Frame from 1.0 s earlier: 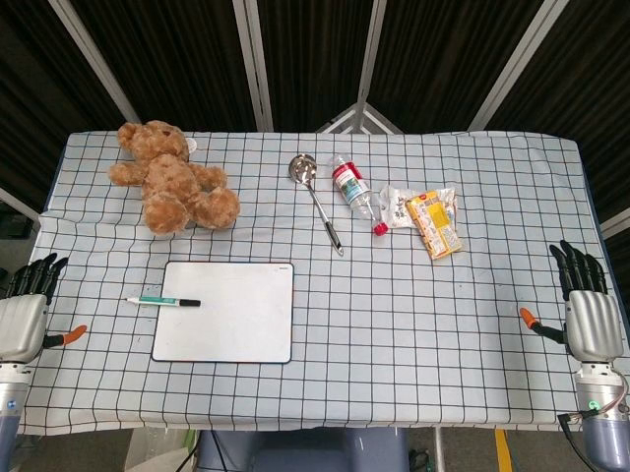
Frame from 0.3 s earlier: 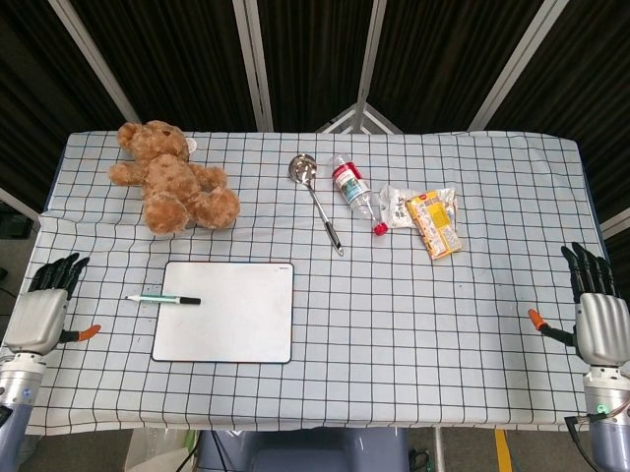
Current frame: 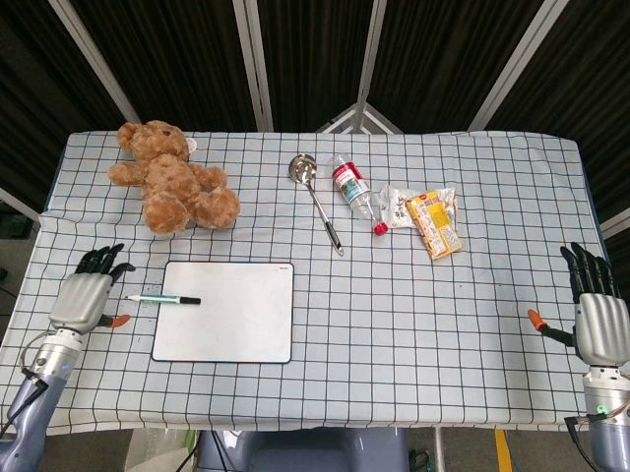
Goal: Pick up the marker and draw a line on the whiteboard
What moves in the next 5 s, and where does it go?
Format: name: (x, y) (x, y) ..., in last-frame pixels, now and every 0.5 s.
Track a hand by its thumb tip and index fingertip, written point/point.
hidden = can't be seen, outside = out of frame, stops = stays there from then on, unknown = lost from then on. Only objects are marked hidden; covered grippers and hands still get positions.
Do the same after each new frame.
green and white marker with black cap: (164, 299) (164, 299) (164, 299) (164, 299) (163, 301) (183, 296) (220, 291) (241, 294) (247, 295) (246, 293) (230, 282)
left robot hand: (129, 317)/(134, 268) (159, 313)/(159, 291) (162, 309)/(165, 287) (167, 309)/(170, 293) (168, 306)/(169, 296) (187, 302)/(187, 291) (221, 298)/(220, 287) (242, 300)/(241, 289) (248, 300)/(246, 289) (247, 298)/(245, 287) (231, 288)/(229, 277)

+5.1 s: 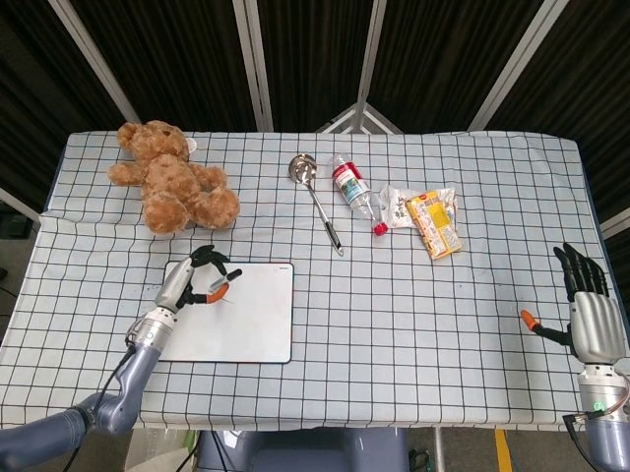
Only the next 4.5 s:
green and white marker with black cap: (226, 279) (208, 265) (229, 278) (234, 282) (232, 282) (228, 283) (222, 288) (211, 292) (180, 287) (139, 293)
left robot hand: (227, 285)/(225, 274) (210, 270)/(207, 260) (231, 284)/(228, 274) (236, 288)/(233, 277) (234, 287)/(230, 277) (230, 289)/(226, 278) (222, 293)/(219, 283) (213, 298)/(210, 287) (185, 292)/(183, 281) (149, 299)/(148, 288)

